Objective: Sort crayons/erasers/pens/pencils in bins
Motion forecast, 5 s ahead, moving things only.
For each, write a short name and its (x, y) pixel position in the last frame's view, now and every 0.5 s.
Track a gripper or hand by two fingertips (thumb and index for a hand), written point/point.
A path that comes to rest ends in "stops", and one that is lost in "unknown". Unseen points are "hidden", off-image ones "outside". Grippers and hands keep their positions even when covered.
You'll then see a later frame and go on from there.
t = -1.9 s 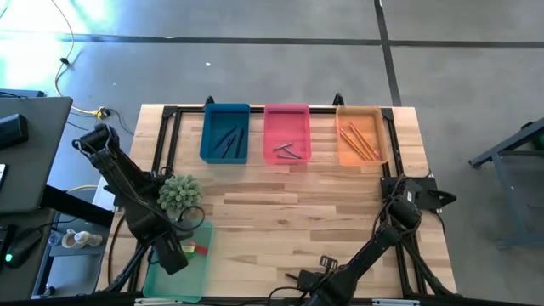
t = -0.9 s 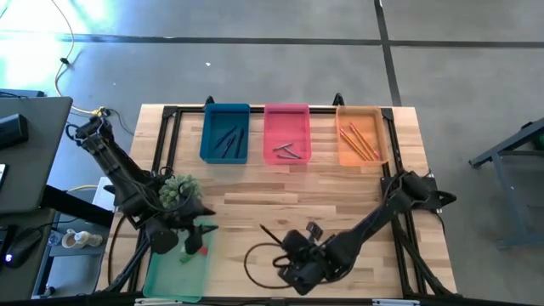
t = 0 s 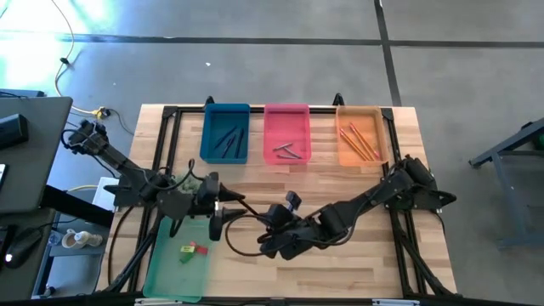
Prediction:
dark pen: (250, 209) (256, 200) (253, 185) (252, 186) (253, 176) (243, 152) (236, 140) (235, 139) (234, 142) stops
robot's left gripper: (245, 199)/(247, 212) (251, 193)/(252, 199) (255, 184)/(255, 186) (258, 180)/(259, 186) (259, 172)/(260, 173) (246, 143)/(246, 143) (230, 131)/(230, 131) (228, 135)/(232, 137) (233, 126)/(238, 129) (234, 143)/(237, 147) (225, 162)/(225, 162)
robot's right gripper: (260, 218)/(260, 217) (260, 204)/(260, 203) (260, 195)/(260, 194) (259, 195)/(260, 194) (260, 186)/(261, 183) (267, 169)/(270, 162) (271, 154)/(273, 147) (278, 142)/(280, 135) (285, 145)/(286, 138) (289, 153)/(292, 147) (296, 157)/(299, 151)

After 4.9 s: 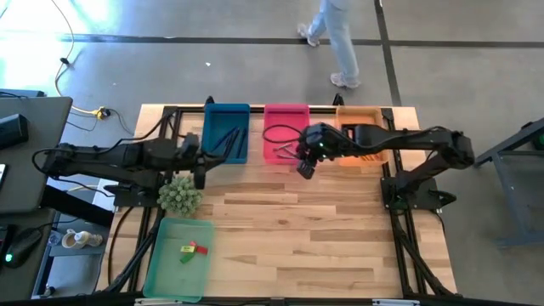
human hand: outside outside outside outside outside outside outside outside (0, 259)/(6, 247) (0, 256)/(14, 243) (1, 254)/(20, 239)
robot's left gripper: (226, 159)/(227, 159) (219, 175)/(219, 175) (216, 179)/(216, 179) (219, 178)/(219, 178) (219, 173)/(219, 173) stops
robot's right gripper: (294, 156)/(297, 150) (304, 161)/(307, 154) (334, 143)/(337, 136) (356, 145)/(358, 139) (353, 160)/(355, 155) (343, 171)/(344, 166) stops

